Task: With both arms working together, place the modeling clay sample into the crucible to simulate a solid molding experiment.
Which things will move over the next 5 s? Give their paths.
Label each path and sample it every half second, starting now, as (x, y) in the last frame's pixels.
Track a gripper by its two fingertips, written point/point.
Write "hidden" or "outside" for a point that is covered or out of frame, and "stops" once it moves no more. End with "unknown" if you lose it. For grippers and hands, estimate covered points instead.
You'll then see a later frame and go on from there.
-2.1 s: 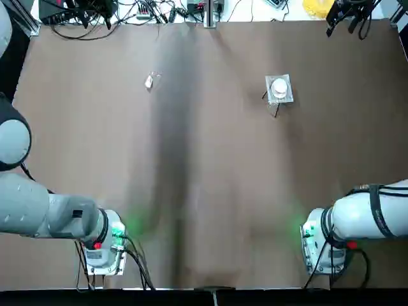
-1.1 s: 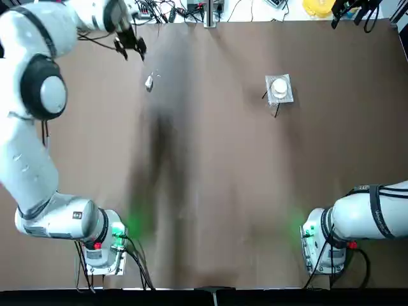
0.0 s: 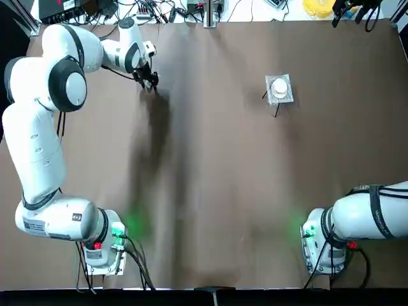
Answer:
white modeling clay piece: (149, 82) (149, 82) (149, 82) (149, 80) (150, 70) (162, 63) (179, 58) (193, 55) (203, 56) (210, 53) (211, 51)
left gripper: (144, 88)/(156, 90) (146, 87)/(153, 89) (147, 87)/(152, 89) (148, 86)/(153, 87) (148, 77)/(154, 77) (161, 71)/(167, 70) (178, 66)/(184, 64) (193, 64)/(199, 60) (203, 65)/(209, 61) (210, 62)/(216, 58) (212, 60)/(218, 55)
right gripper: (334, 27)/(358, 24) (334, 27)/(358, 24) (334, 27)/(358, 24) (334, 27)/(358, 24) (334, 27)/(358, 24) (330, 30)/(353, 26) (323, 34)/(346, 29) (309, 45)/(330, 40) (291, 66)/(306, 64) (288, 78)/(299, 79) (285, 86)/(293, 86)

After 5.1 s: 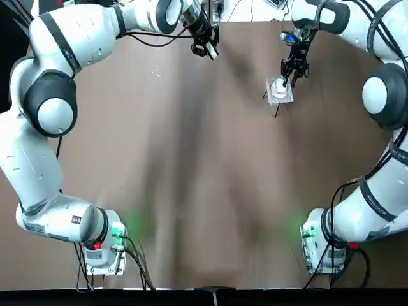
white modeling clay piece: (212, 51) (211, 50) (210, 48) (211, 46) (216, 44) (223, 47) (230, 48) (232, 50) (233, 54) stops
small white crucible: (280, 86) (280, 86) (280, 87) (280, 87) (271, 82) (251, 77) (237, 73) (234, 71) (235, 67) (236, 64) (235, 62)
left gripper: (212, 60)/(218, 55) (212, 59)/(217, 54) (211, 58)/(217, 53) (212, 56)/(218, 51) (217, 53)/(222, 48) (224, 56)/(230, 51) (231, 57)/(237, 52) (233, 59)/(239, 53) (234, 62)/(240, 57) stops
right gripper: (284, 87)/(293, 87) (284, 89)/(290, 90) (284, 90)/(288, 91) (285, 89)/(287, 89) (275, 83)/(278, 85) (257, 80)/(259, 81) (242, 78)/(244, 79) (239, 75)/(241, 77) (240, 71)/(242, 73) (240, 68)/(242, 70) (239, 66)/(242, 68)

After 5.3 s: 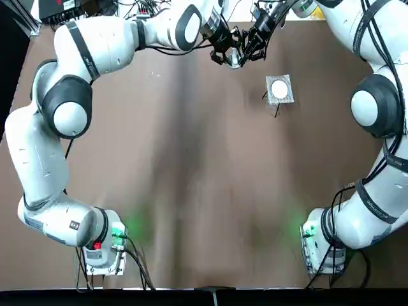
white modeling clay piece: (234, 57) (234, 55) (233, 53) (234, 53) (240, 52) (252, 52) (265, 52) (273, 67) (277, 79) (277, 83) (277, 83)
small white crucible: (235, 61) (234, 59) (234, 57) (235, 57) (241, 56) (254, 56) (267, 57) (275, 70) (280, 81) (280, 85) (280, 86)
left gripper: (231, 65)/(242, 57) (230, 63)/(242, 55) (229, 62)/(242, 53) (229, 59)/(238, 53) (218, 56)/(226, 50) (189, 50)/(203, 44) (159, 44)/(179, 38) (124, 32)/(144, 34) (103, 23)/(124, 30) (100, 21)/(123, 24) (94, 21)/(119, 24)
right gripper: (239, 64)/(242, 66) (238, 62)/(241, 64) (238, 60)/(240, 62) (239, 60)/(242, 62) (245, 60)/(248, 62) (258, 59)/(261, 61) (272, 59)/(274, 61) (280, 72)/(282, 74) (285, 82)/(287, 84) (285, 86)/(287, 88) (285, 86)/(288, 88)

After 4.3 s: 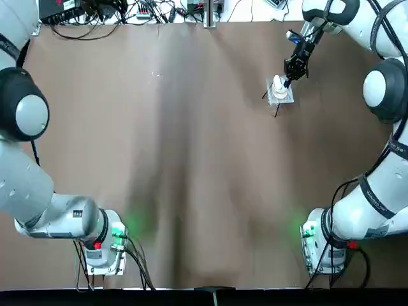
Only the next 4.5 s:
left gripper: (102, 22)/(124, 24) (95, 21)/(119, 24) stops
right gripper: (284, 86)/(287, 87) (285, 86)/(287, 88) (284, 87)/(288, 89) (284, 87)/(289, 89) (284, 87)/(289, 89) (284, 86)/(289, 88) (285, 83)/(291, 85) (295, 69)/(301, 72) (315, 47)/(325, 48) (327, 34)/(342, 35)

